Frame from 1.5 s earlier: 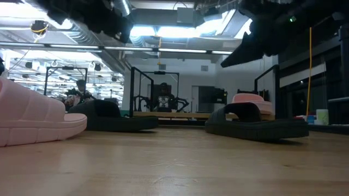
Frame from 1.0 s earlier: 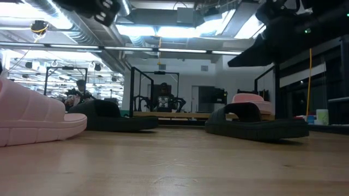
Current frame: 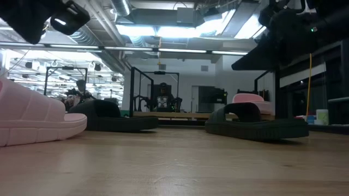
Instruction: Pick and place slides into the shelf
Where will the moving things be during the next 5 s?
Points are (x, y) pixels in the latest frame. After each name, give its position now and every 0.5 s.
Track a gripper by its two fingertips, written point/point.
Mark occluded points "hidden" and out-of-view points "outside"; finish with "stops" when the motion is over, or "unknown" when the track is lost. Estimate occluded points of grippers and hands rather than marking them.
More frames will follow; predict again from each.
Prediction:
robot's left gripper: (28, 40)/(28, 40) (21, 51)/(21, 51) (33, 58)/(20, 54) (9, 52)/outside (4, 75)/outside (16, 83)/outside (10, 104)/outside (14, 103)/outside (28, 96)/outside (34, 94)/(9, 98) (29, 95)/(20, 96)
robot's right gripper: (233, 68)/(233, 68) (231, 81)/(231, 81) (227, 69)/(227, 70) stops

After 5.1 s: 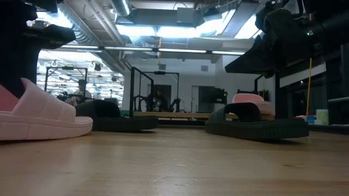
pink slide sandal: (36, 115) (45, 95) (53, 75) (105, 54) (156, 34) (188, 37) (201, 52) (203, 59) (204, 60) (213, 63) (208, 68)
robot's left gripper: (28, 95)/(22, 96) (29, 94)/(28, 94) (84, 58)/(83, 58) (141, 18)/(141, 18) (184, 17)/(184, 17) (198, 24)/(199, 24) (206, 51)/(206, 51) (204, 52)/(204, 52) (203, 58)/(203, 58) (215, 57)/(215, 57) (211, 63)/(211, 63)
robot's right gripper: (227, 69)/(227, 69) (227, 69)/(227, 69) (228, 50)/(228, 50) (256, 27)/(256, 27) (279, 15)/(278, 15) (271, 34)/(271, 34) (268, 34)/(268, 34) (263, 35)/(263, 35) (253, 39)/(253, 40) (249, 42)/(249, 42) (249, 42)/(249, 42)

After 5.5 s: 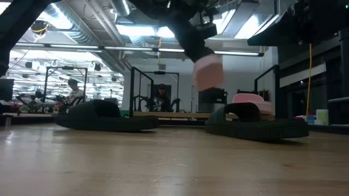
pink slide sandal: (208, 72) (212, 84) (211, 93) (212, 94) (214, 94) (213, 94) (212, 97) (211, 100) (209, 102) stops
robot's left gripper: (208, 67)/(208, 67) (211, 78)/(211, 78) (211, 86)/(211, 86) (211, 88)/(211, 88) (215, 87)/(215, 87) (211, 88)/(211, 88) (212, 92)/(212, 92) (213, 97)/(213, 97) (213, 97)/(214, 98) (214, 96)/(216, 98) (214, 95)/(217, 99)

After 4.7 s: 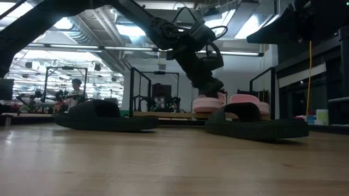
robot's left gripper: (214, 96)/(217, 99) (216, 94)/(219, 99) (214, 94)/(216, 99) (212, 88)/(214, 93) (207, 91)/(209, 97) (207, 94)/(208, 98) (207, 95)/(207, 96) (206, 95)/(206, 95) (208, 92)/(208, 92) (211, 91)/(211, 91) (213, 91)/(213, 91)

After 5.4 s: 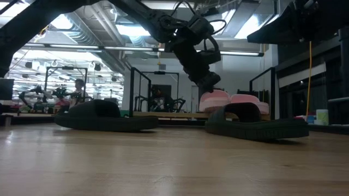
robot's left gripper: (211, 91)/(211, 91) (212, 91)/(212, 91) (212, 90)/(212, 91) (212, 94)/(213, 94) (214, 94)/(215, 94) (212, 94)/(215, 97) (215, 92)/(217, 96) (210, 78)/(212, 82) (202, 51)/(204, 50) (175, 48)/(176, 47) (145, 32)/(144, 29)
robot's right gripper: (249, 39)/(249, 39) (249, 39)/(249, 39) (249, 38)/(249, 39) (249, 39)/(249, 39) (249, 38)/(249, 39) (249, 38)/(249, 39) (249, 38)/(249, 39) (249, 39)/(249, 39) (249, 39)/(249, 39) (250, 41)/(250, 41) (245, 22)/(245, 23)

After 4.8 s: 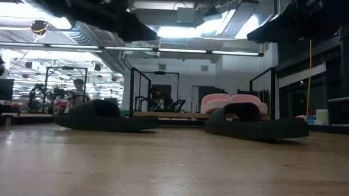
robot's left gripper: (155, 38)/(156, 36) (133, 34)/(131, 31) (114, 41)/(110, 38) (105, 64)/(102, 60) (99, 73)/(96, 67) (85, 89)/(86, 83) (72, 100)/(77, 94) (72, 101)/(77, 95) (74, 105)/(78, 99) (76, 112)/(80, 103) (79, 112)/(83, 103)
robot's right gripper: (249, 37)/(249, 37) (234, 4)/(234, 5) (215, 18)/(215, 18) (214, 19)/(214, 19) (214, 19)/(214, 19) (216, 28)/(216, 28) (218, 32)/(218, 32) (218, 34)/(218, 34) (217, 38)/(217, 38) stops

